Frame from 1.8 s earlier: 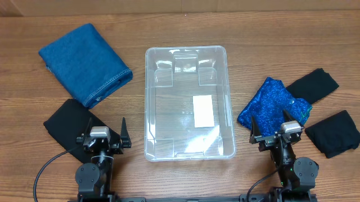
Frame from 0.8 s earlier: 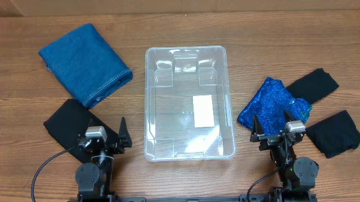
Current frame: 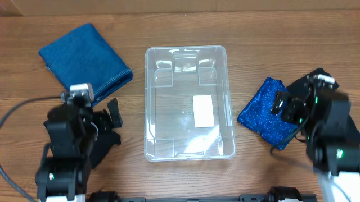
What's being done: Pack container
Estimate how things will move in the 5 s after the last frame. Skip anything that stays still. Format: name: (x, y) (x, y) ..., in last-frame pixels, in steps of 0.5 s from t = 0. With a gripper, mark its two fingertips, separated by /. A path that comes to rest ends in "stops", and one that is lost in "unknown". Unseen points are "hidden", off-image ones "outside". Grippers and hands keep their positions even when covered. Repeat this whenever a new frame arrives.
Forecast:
sparkly blue cloth: (273, 112) (273, 112) (269, 112) (274, 77) (203, 86) (184, 92) stops
narrow folded black cloth: (310, 89) (310, 89) (310, 89) (310, 89) (310, 89) (310, 89) (310, 89) (310, 89) (308, 89) (281, 86) (209, 80)
robot's right gripper: (278, 95)/(311, 101) (285, 115)/(306, 131) (280, 115)/(298, 129) (284, 88)/(284, 89) (194, 78)/(196, 78) (171, 86)/(192, 82) (243, 41)/(280, 44) (323, 83)/(336, 106) (309, 85)/(320, 102) (302, 82)/(303, 83) (202, 85)/(203, 85)

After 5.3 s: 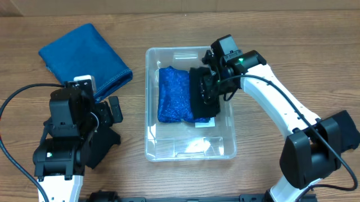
square folded black cloth: (333, 134) (333, 134) (333, 134) (329, 130) (295, 96) (242, 70) (211, 115) (200, 134) stops
robot's left gripper: (85, 104)/(117, 99) (85, 105)/(117, 99) (85, 104)/(117, 99) (85, 105)/(117, 100) (85, 105)/(117, 100) (85, 105)/(117, 100) (85, 105)/(117, 100) (85, 105)/(117, 100) (74, 117)/(105, 106) (52, 160)/(63, 133) (69, 146)/(78, 128)
robot's right gripper: (201, 94)/(219, 88) (315, 57)/(346, 79) (341, 136)/(343, 164) (329, 135)/(328, 150) (320, 90)/(320, 91) (212, 102)/(212, 101) (202, 140)/(202, 139) (211, 124)/(224, 101) (258, 67)/(296, 59) (281, 69)/(316, 74) (281, 69)/(316, 74)

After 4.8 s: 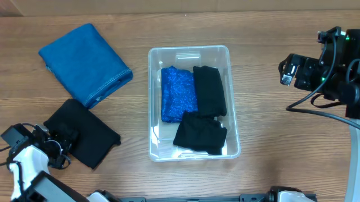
large folded black cloth: (82, 133) (93, 130) (105, 74) (188, 99) (192, 125) (192, 132) stops
robot's left gripper: (66, 153)/(77, 130) (85, 131)/(86, 130) (100, 77)/(101, 77) (188, 99)/(189, 99) (195, 118)/(195, 120) (193, 127)/(194, 130) (192, 85)/(208, 104) (196, 121)/(202, 125) (191, 116)/(212, 133) (178, 104)/(203, 120) (62, 87)/(84, 69)
robot's right gripper: (281, 69)/(316, 74) (281, 69)/(316, 74) (281, 69)/(316, 74) (296, 70)/(333, 80) stops

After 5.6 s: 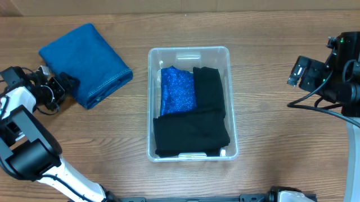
folded blue jeans: (86, 65) (92, 62) (113, 50) (114, 55) (153, 57) (206, 84) (207, 73) (204, 85) (206, 91) (190, 94) (184, 95)
robot's left gripper: (64, 96)/(78, 80) (73, 79)/(82, 64) (104, 68)/(105, 65) (84, 41)/(87, 39) (110, 31)/(113, 31) (202, 59)/(204, 59) (205, 48)/(207, 48) (199, 73)/(201, 73) (215, 67)/(217, 67) (171, 77)/(173, 77) (153, 70)/(153, 70)

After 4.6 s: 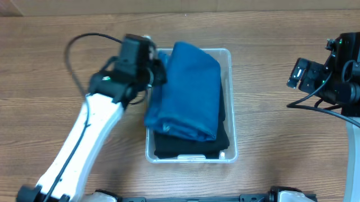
folded blue jeans: (186, 94) (184, 95) (184, 95) (186, 99) stops
robot's left gripper: (156, 71)/(163, 69) (157, 84)/(157, 84) (156, 108)/(156, 108) (163, 124)/(163, 124) (173, 85)/(173, 85) (174, 125)/(174, 125) (194, 85)/(194, 85) (170, 69)/(178, 71) (74, 62)/(106, 52) (79, 119)/(114, 116) (91, 149)/(123, 146)
robot's right gripper: (294, 76)/(331, 85) (294, 76)/(331, 85) (294, 75)/(331, 85) (294, 75)/(331, 85) (294, 75)/(331, 85) (294, 75)/(331, 84) (294, 75)/(331, 84) (293, 72)/(330, 82) (272, 60)/(303, 65) (284, 112)/(321, 114) (277, 136)/(313, 139)

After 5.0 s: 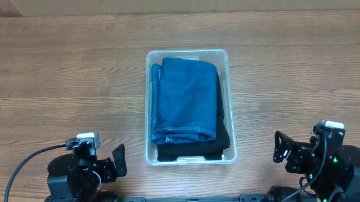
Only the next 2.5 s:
robot's left gripper: (91, 149)/(123, 146) (91, 150)/(123, 146) (91, 149)/(123, 146) (93, 149)/(124, 147) (99, 118)/(129, 121) (98, 118)/(129, 121)
robot's right gripper: (277, 136)/(313, 139) (270, 115)/(305, 112) (255, 118)/(285, 112) stops

